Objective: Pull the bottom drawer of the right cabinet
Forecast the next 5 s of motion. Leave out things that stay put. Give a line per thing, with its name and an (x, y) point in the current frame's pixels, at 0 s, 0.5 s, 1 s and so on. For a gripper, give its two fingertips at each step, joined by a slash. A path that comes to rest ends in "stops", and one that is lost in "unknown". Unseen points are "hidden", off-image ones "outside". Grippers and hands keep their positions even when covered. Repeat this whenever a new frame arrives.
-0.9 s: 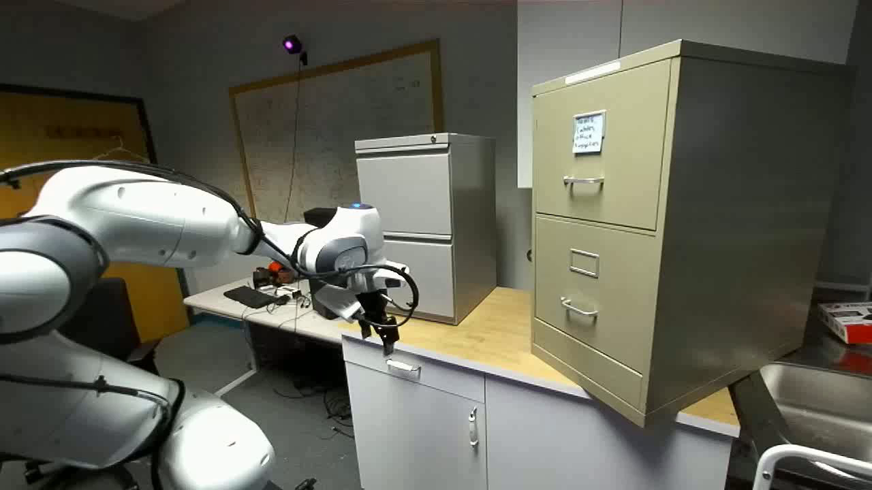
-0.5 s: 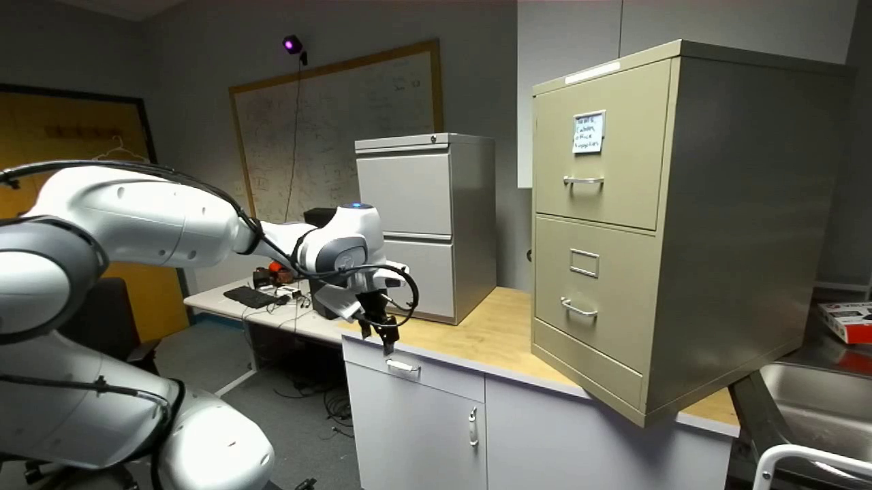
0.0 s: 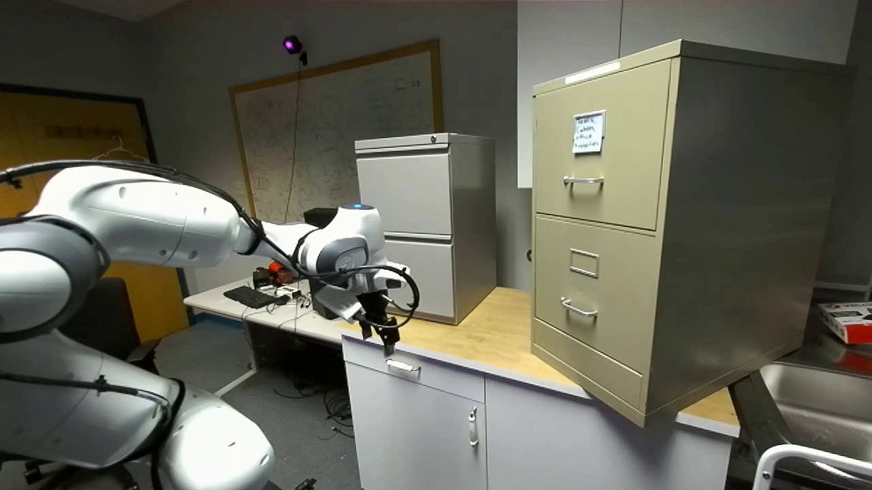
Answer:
gripper: (390, 353)/(369, 337) (427, 339)/(407, 321) (492, 317)/(468, 298) (536, 283)/(513, 259) (563, 319)/(544, 290) (586, 346)/(572, 311) (592, 329)/(580, 294) (583, 339)/(575, 309) (580, 324)/(576, 313) stops

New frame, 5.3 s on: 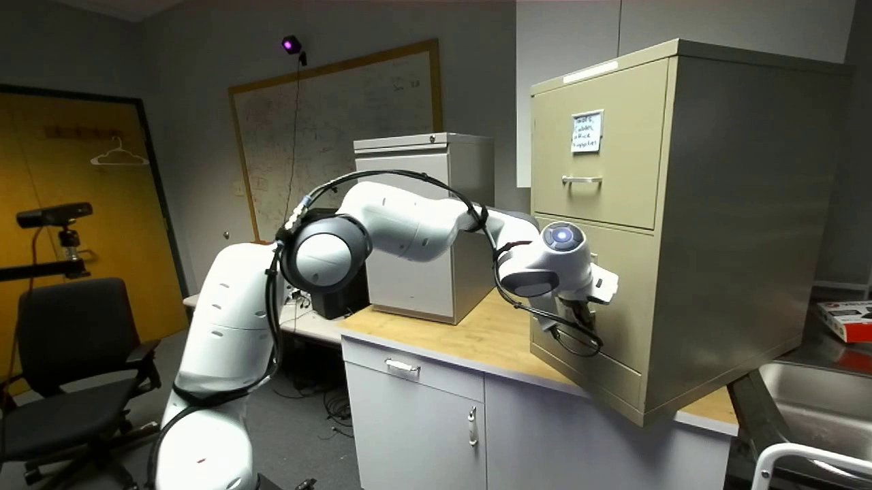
beige filing cabinet drawer: (591, 287) (591, 287) (587, 291) (582, 294) (574, 300) (561, 309) (546, 318) (534, 324) stops
gripper: (579, 318)/(578, 316) (580, 318)/(579, 316) (584, 317)/(584, 315) (569, 320)/(568, 318) (545, 327)/(544, 324) (517, 335)/(516, 333) (485, 346)/(485, 343) (463, 353)/(462, 351) (464, 364)/(459, 351) (468, 386)/(460, 351) (470, 377)/(470, 340)

